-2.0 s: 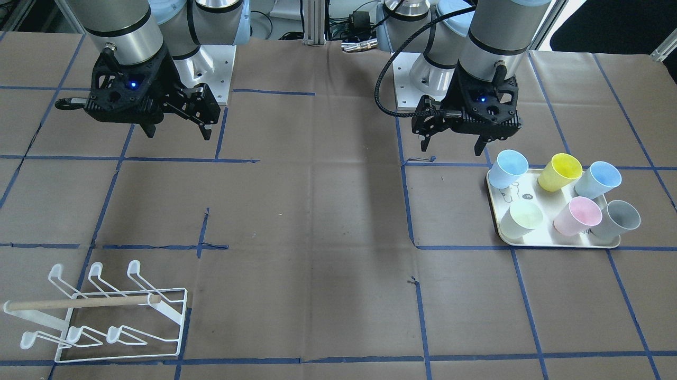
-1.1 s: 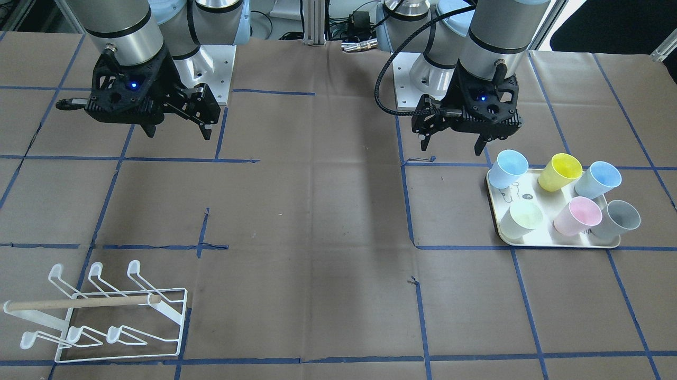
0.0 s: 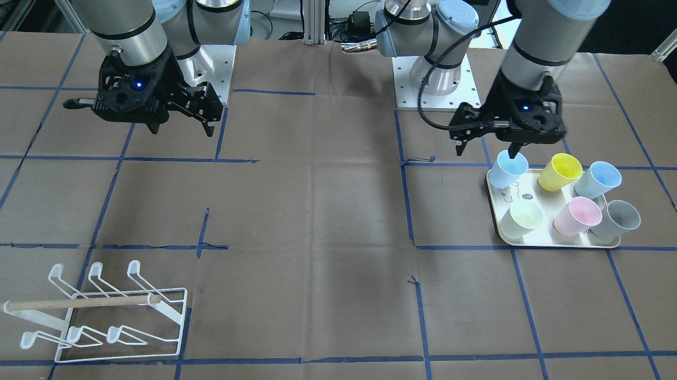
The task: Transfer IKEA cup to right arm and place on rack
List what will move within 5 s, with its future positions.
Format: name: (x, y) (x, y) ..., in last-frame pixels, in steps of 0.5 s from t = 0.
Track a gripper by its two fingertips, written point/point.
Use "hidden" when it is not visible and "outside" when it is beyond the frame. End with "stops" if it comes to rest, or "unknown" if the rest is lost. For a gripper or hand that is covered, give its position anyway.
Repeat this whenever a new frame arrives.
white cup: (521, 220) (521, 220) (521, 220) (521, 220) (521, 220) (521, 220) (532, 215) (549, 207) (563, 200) (519, 216) (476, 232)
robot's left gripper: (525, 157)/(478, 154) (568, 156)/(524, 153) (548, 181)/(508, 178) (531, 206)/(494, 203) (525, 215)/(490, 213) (524, 216)/(490, 214) (511, 216)/(506, 216) (529, 200)/(528, 200) (551, 191)/(550, 191) (534, 203)/(532, 203) (469, 238)/(467, 237)
robot's right gripper: (209, 132)/(160, 130) (209, 131)/(160, 129) (209, 131)/(160, 129) (210, 131)/(160, 129) (210, 132)/(161, 130) (211, 133)/(162, 131) (212, 133)/(163, 131) (223, 133)/(176, 133) (245, 134)/(199, 140) (251, 156)/(205, 165) (252, 183)/(214, 190)

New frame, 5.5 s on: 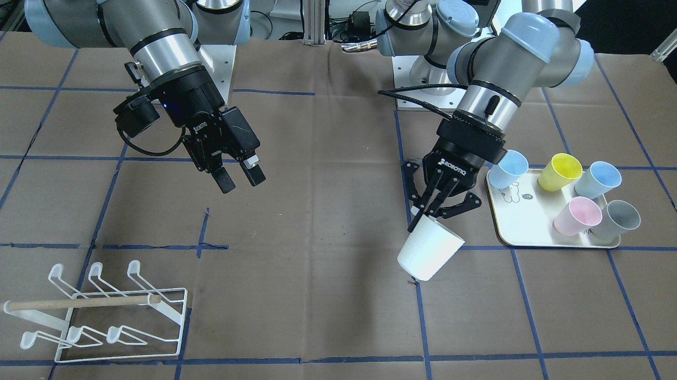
white cup: (429, 249) (364, 230) (348, 226) (340, 226) stops
robot's left gripper: (390, 222)/(389, 221) (346, 214)/(345, 213) (334, 215)/(333, 215) (326, 212)/(325, 211) stops
robot's right gripper: (254, 185)/(236, 191) (250, 192)/(247, 196) (255, 200)/(256, 205) (290, 206)/(286, 210) (305, 214)/(299, 217) (317, 225)/(310, 226) (324, 229)/(315, 229) (338, 234)/(328, 233) (340, 233)/(330, 232) (341, 233)/(330, 232) (343, 236)/(334, 235)

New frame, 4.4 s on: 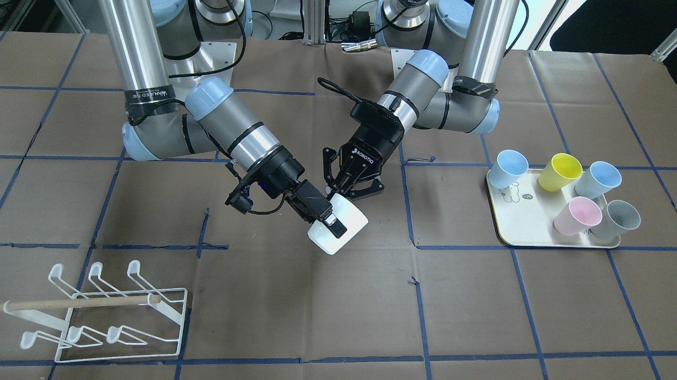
white cup: (338, 225) (339, 223) (340, 220) (341, 220) (320, 231) (273, 249) (212, 267) (139, 282) (75, 294) (52, 307) (67, 323)
robot's left gripper: (323, 211)/(322, 210) (323, 211)/(322, 210) (330, 215)/(317, 205) (333, 213)/(314, 199) (342, 208)/(315, 188) (380, 207)/(339, 183) (417, 207)/(371, 186) (453, 219)/(406, 210) (467, 196)/(420, 192) (477, 176)/(429, 174) (468, 166)/(420, 164)
robot's right gripper: (340, 233)/(330, 232) (342, 235)/(333, 235) (345, 234)/(337, 234) (347, 231)/(339, 231) (331, 240)/(325, 241) (283, 260)/(278, 264) (223, 274)/(203, 288) (135, 297)/(97, 310) (66, 301)/(16, 312) (65, 317)/(15, 325) (81, 331)/(34, 339)

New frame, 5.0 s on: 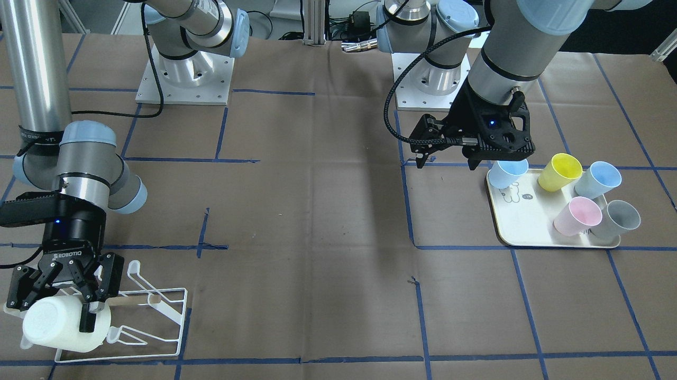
white cup: (67, 323) (78, 327) (88, 330) (93, 331) (96, 333) (99, 336) (102, 339) (113, 340) (126, 341) stops
robot's left gripper: (468, 166)/(420, 165) (467, 154)/(422, 152) (515, 148)/(472, 147) (547, 135)/(507, 134) (539, 127)/(502, 126) (525, 143)/(490, 141) (520, 162)/(485, 161) (513, 168)/(480, 166) (512, 167)/(479, 166) (510, 168)/(480, 166) (496, 168)/(492, 168)
robot's right gripper: (80, 331)/(33, 338) (97, 334)/(50, 342) (105, 339)/(60, 347) (113, 340)/(69, 348) (117, 342)/(74, 350) (113, 347)/(68, 355) (117, 349)/(73, 358) (125, 349)/(81, 358) (131, 342)/(72, 354) (117, 337)/(54, 349) (152, 300)/(84, 324)

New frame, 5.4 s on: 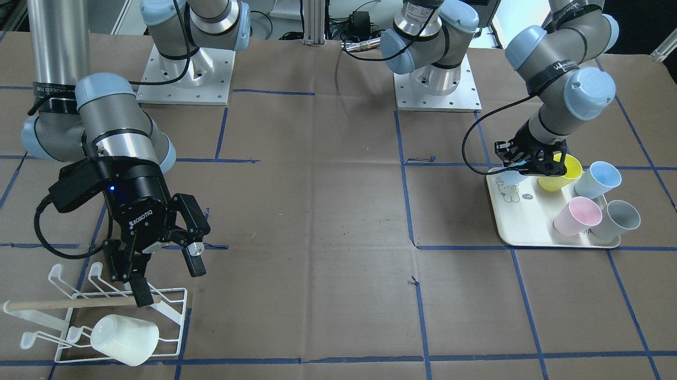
light blue cup: (515, 167) (534, 185) (552, 203) (571, 221) (526, 257) (472, 296) (432, 279) (393, 255) (371, 244) (358, 240) (350, 237)
robot's left gripper: (507, 164)/(505, 164) (539, 152)/(538, 152) (575, 151)/(573, 150) (560, 200)/(558, 199) (525, 248)/(523, 247) (466, 278)/(465, 276) (389, 259)/(388, 258) (368, 231)/(367, 230) (344, 224)/(342, 223) (338, 223)/(337, 222) (337, 222)/(336, 221)
robot's right gripper: (195, 274)/(148, 302) (218, 247)/(206, 266) (250, 226)/(253, 238) (258, 213)/(263, 226) (260, 212)/(265, 225) (260, 208)/(266, 222) (268, 207)/(275, 218) (275, 213)/(281, 220) (286, 216)/(286, 224) (307, 220)/(302, 228) (325, 226)/(318, 232)

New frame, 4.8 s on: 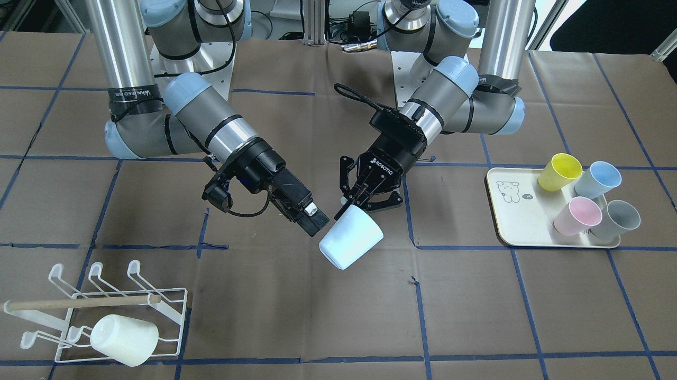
light blue cup: (350, 237) (350, 237) (350, 237) (350, 237) (350, 237) (351, 237) (352, 237) (351, 238) (345, 242) (339, 246) (261, 274)
robot's left gripper: (338, 222)/(336, 221) (337, 222)/(336, 221) (337, 222)/(336, 221) (337, 222)/(336, 221) (337, 223)/(336, 222) (337, 223)/(336, 222) (337, 223)/(336, 222) (339, 223)/(336, 221) (361, 231)/(325, 204) (387, 219)/(344, 190) (437, 212)/(392, 189)
robot's right gripper: (321, 224)/(315, 231) (332, 232)/(323, 236) (343, 240)/(332, 242) (349, 247)/(338, 248) (350, 250)/(339, 250) (355, 248)/(343, 249) (358, 250)/(348, 249) (359, 249)/(350, 249) (358, 250)/(348, 250) (343, 261)/(335, 261) (270, 287)/(265, 293)

